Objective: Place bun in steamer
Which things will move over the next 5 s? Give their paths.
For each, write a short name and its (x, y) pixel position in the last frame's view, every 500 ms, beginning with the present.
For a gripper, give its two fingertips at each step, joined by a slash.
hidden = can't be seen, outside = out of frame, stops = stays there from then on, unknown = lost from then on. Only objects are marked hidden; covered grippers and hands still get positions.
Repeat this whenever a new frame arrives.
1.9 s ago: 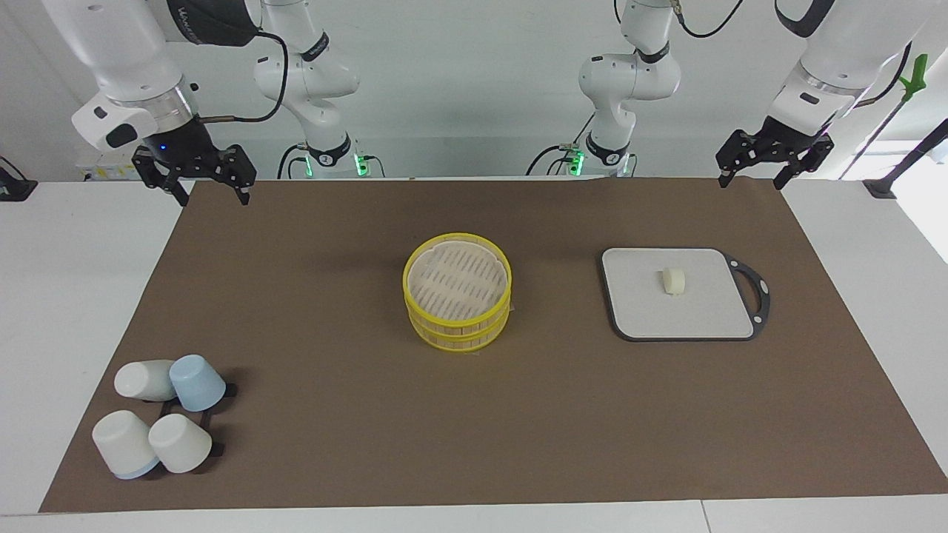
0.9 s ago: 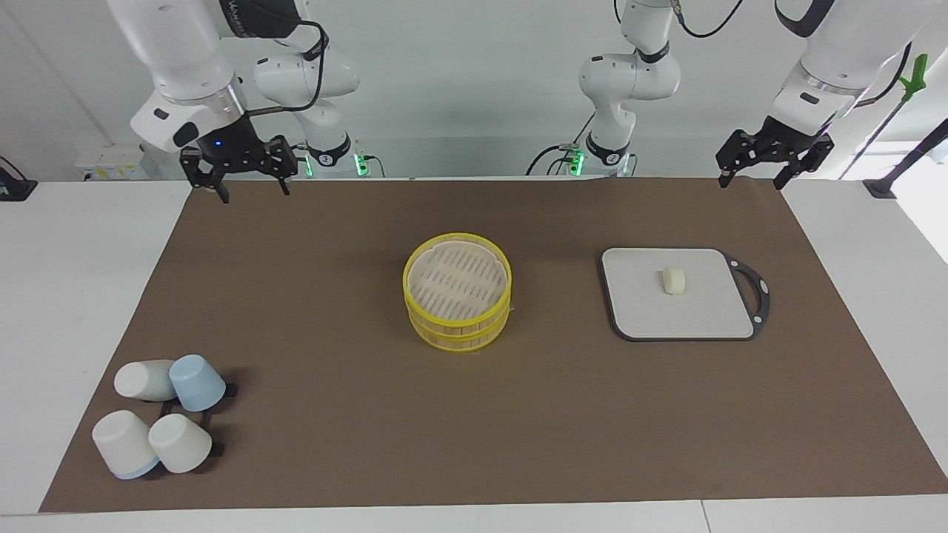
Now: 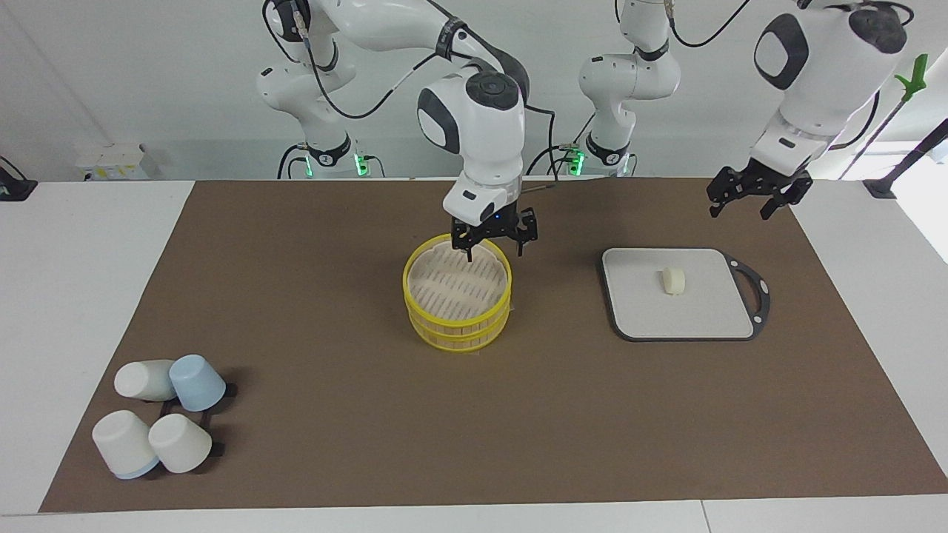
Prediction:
yellow-rimmed steamer lid: (458, 281) (458, 281) (458, 281) (434, 278) (353, 265) (267, 252) (246, 248) (244, 249) (248, 251) (362, 264) (442, 280)
small white bun: (673, 280) (673, 280) (673, 280) (676, 282) (644, 286) (538, 290) (471, 299) (455, 301) (455, 301) hidden hidden
robot's left gripper: (717, 213)/(764, 215) (668, 260)/(708, 264) (662, 278)/(700, 282) (672, 285)/(687, 286) (645, 285)/(655, 284) (499, 285)/(509, 282) (451, 303)/(460, 301) (442, 305)/(472, 298) (520, 269)/(561, 258) (689, 205)/(736, 201) (719, 175)/(769, 176)
robot's right gripper: (470, 259)/(516, 253) (494, 272)/(536, 270) (502, 280)/(519, 278) (481, 275)/(484, 275) (391, 245)/(395, 245) (324, 237)/(328, 237) (313, 234)/(317, 233) (316, 234)/(320, 233) (322, 237)/(326, 236) (438, 241)/(442, 240) (499, 279)/(503, 279)

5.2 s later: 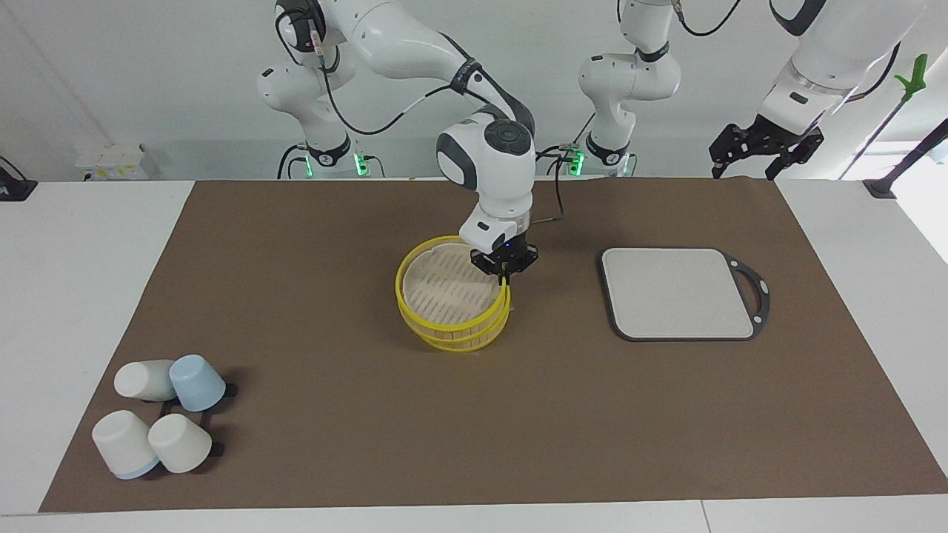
robot's right gripper: (502, 284)/(506, 284) (504, 284)/(508, 283) (509, 284)/(513, 284) (504, 283)/(508, 283) (508, 283)/(512, 283) (502, 279)/(528, 277) (409, 258)/(460, 255) (262, 202)/(316, 198) (230, 179)/(285, 177) (214, 178)/(270, 177) (206, 180)/(262, 179)

